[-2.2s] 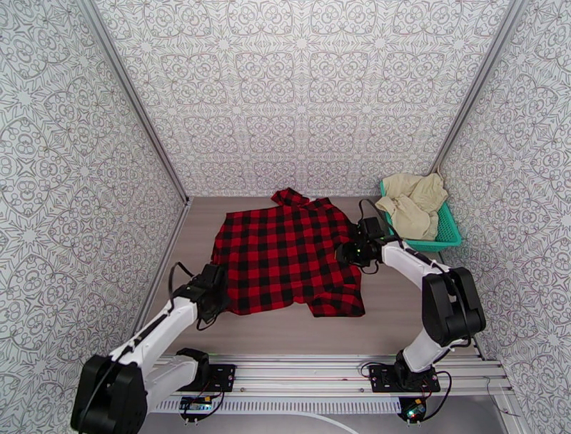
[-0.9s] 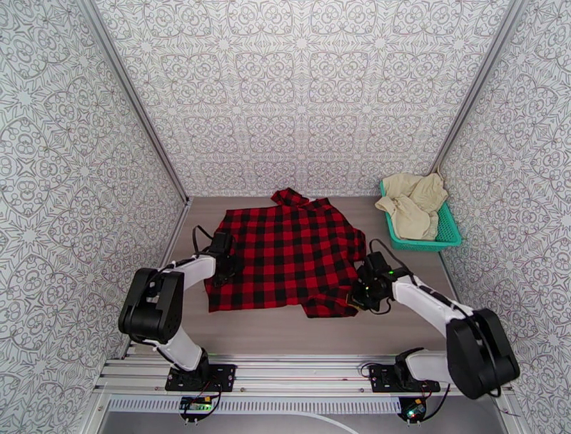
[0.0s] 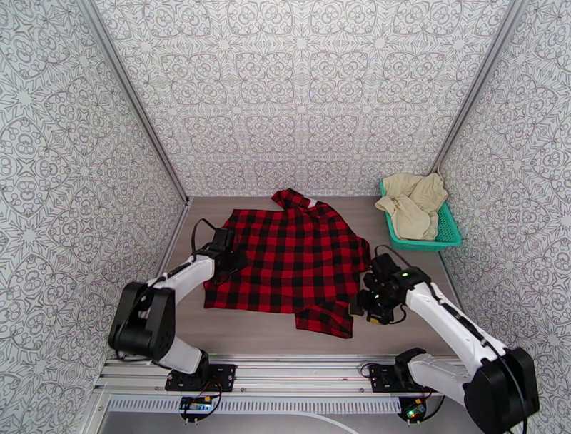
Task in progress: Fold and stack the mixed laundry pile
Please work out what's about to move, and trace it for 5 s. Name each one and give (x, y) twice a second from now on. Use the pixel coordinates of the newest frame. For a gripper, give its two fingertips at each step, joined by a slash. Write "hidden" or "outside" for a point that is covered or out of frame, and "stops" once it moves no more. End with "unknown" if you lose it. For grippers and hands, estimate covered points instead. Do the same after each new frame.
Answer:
left gripper: (247, 259)/(242, 269) (238, 276)/(233, 287) (221, 294)/(215, 305) (215, 300)/(210, 307) (214, 296)/(211, 301) (216, 291)/(212, 301) (217, 298)/(212, 308) (215, 302)/(211, 310) (215, 303)/(213, 307) (213, 296)/(211, 300) (211, 283)/(209, 287)
right gripper: (350, 309)/(369, 321) (344, 310)/(361, 322) (347, 304)/(362, 318) (348, 311)/(361, 323) (349, 310)/(356, 317) (350, 311)/(360, 321) (350, 317)/(363, 330) (351, 320)/(360, 330) (353, 321)/(357, 325) (353, 314)/(357, 318) (352, 295)/(356, 299)

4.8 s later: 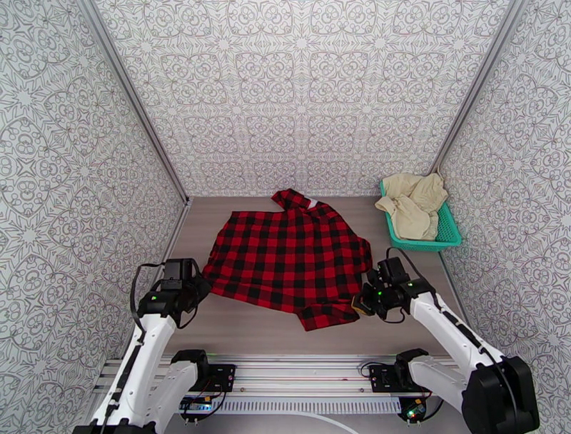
red and black plaid shirt: (291, 260) (291, 252) (292, 248) (292, 246) stops
left gripper: (209, 285)/(207, 289) (213, 280)/(211, 284) (216, 271)/(213, 276) (217, 261)/(214, 267) (215, 250)/(211, 258) (234, 260)/(228, 271) stops
right gripper: (352, 305)/(356, 310) (352, 280)/(355, 284) (349, 261)/(355, 267) (346, 248)/(355, 256) (344, 236)/(357, 247) (324, 256)/(338, 264) (322, 238)/(335, 247) (338, 238)/(348, 249) (347, 276)/(356, 286) (347, 276)/(351, 280) (346, 257)/(350, 261)

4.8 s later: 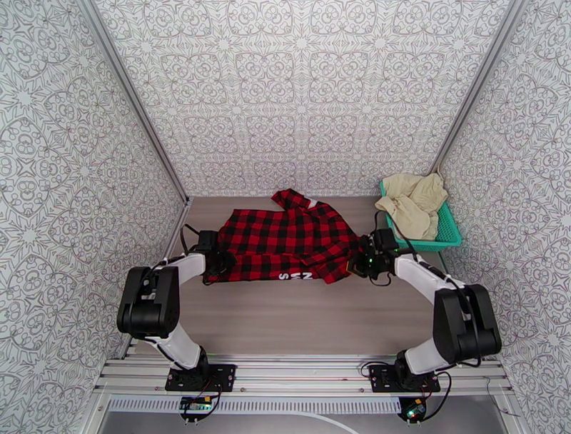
left gripper: (234, 261)/(228, 271) (234, 261)/(228, 271) (232, 254)/(227, 264) (235, 249)/(231, 259) (260, 249)/(255, 260) (284, 250)/(279, 261) (292, 256)/(288, 262) (286, 255)/(283, 258) (279, 251)/(276, 254) (272, 249)/(269, 253) (254, 249)/(252, 252)
right gripper: (347, 267)/(351, 271) (345, 242)/(348, 246) (326, 235)/(329, 239) (310, 229)/(314, 234) (307, 228)/(319, 236) (318, 237)/(334, 248) (330, 246)/(346, 258) (330, 246)/(345, 257) (329, 247)/(344, 259) stops

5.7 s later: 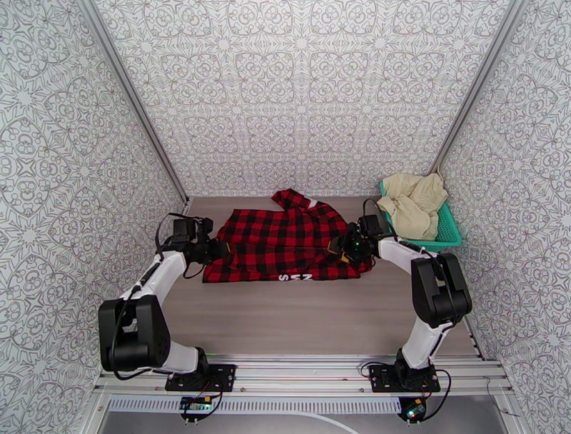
red and black plaid shirt: (290, 243) (290, 243) (290, 243) (290, 243) (290, 243) (290, 243) (290, 243) (290, 243) (290, 243) (290, 243) (292, 259)
left gripper: (229, 248)/(227, 252) (230, 253)/(226, 261) (227, 258)/(223, 265) (227, 250)/(225, 254) (231, 238)/(230, 241) (231, 227)/(230, 230) (228, 232)/(227, 236) (225, 252)/(221, 260) (235, 248)/(230, 258) (236, 254)/(230, 265) (231, 277)/(225, 287)
right gripper: (328, 249)/(344, 262) (328, 249)/(344, 262) (329, 249)/(344, 261) (327, 245)/(342, 257) (329, 246)/(344, 258) (329, 246)/(344, 258) (331, 247)/(345, 260) (331, 247)/(346, 260) (340, 259)/(354, 270) (344, 268)/(357, 278) (358, 286)/(368, 296)

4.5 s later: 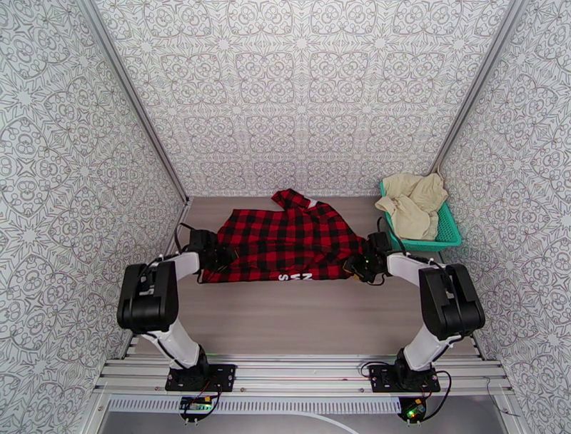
red and black plaid shirt: (290, 243) (292, 259) (295, 263) (295, 263) (296, 276) (297, 281) stops
left gripper: (236, 254)/(230, 265) (231, 277)/(225, 287) (234, 275)/(227, 286) (255, 265)/(248, 275) (256, 278)/(250, 288) (252, 267)/(246, 278) (238, 245)/(233, 254) (231, 243)/(226, 252) stops
right gripper: (344, 268)/(357, 278) (358, 286)/(368, 296) (364, 296)/(374, 304) (343, 274)/(355, 284) (345, 288)/(357, 298) (347, 275)/(359, 285) (341, 243)/(352, 253) (340, 246)/(352, 253) (338, 244)/(349, 250) (336, 238)/(344, 244) (334, 232)/(340, 238)

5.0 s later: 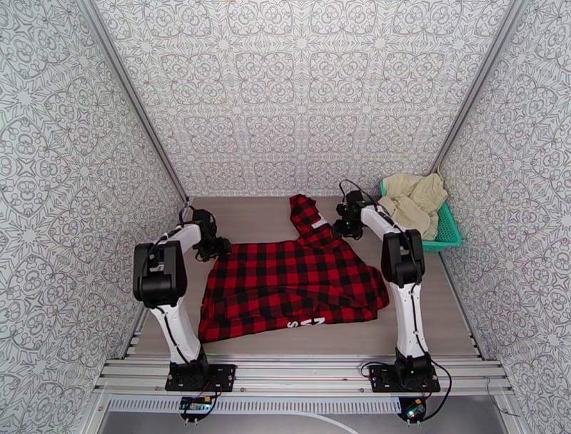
left gripper: (231, 245)/(225, 254) (230, 243)/(226, 248) (229, 240)/(227, 244) (228, 239)/(226, 243) (226, 240)/(224, 244) (222, 243)/(221, 247) (222, 262)/(220, 267) (219, 268)/(215, 277) (248, 255)/(245, 264) (280, 240)/(277, 249) (305, 228)/(302, 237)
right gripper: (334, 232)/(340, 238) (334, 231)/(338, 235) (337, 230)/(340, 234) (340, 230)/(343, 234) (342, 230)/(345, 233) (345, 232)/(348, 236) (349, 250)/(352, 255) (347, 264)/(357, 273) (342, 251)/(351, 260) (336, 236)/(344, 244) (332, 224)/(339, 231)

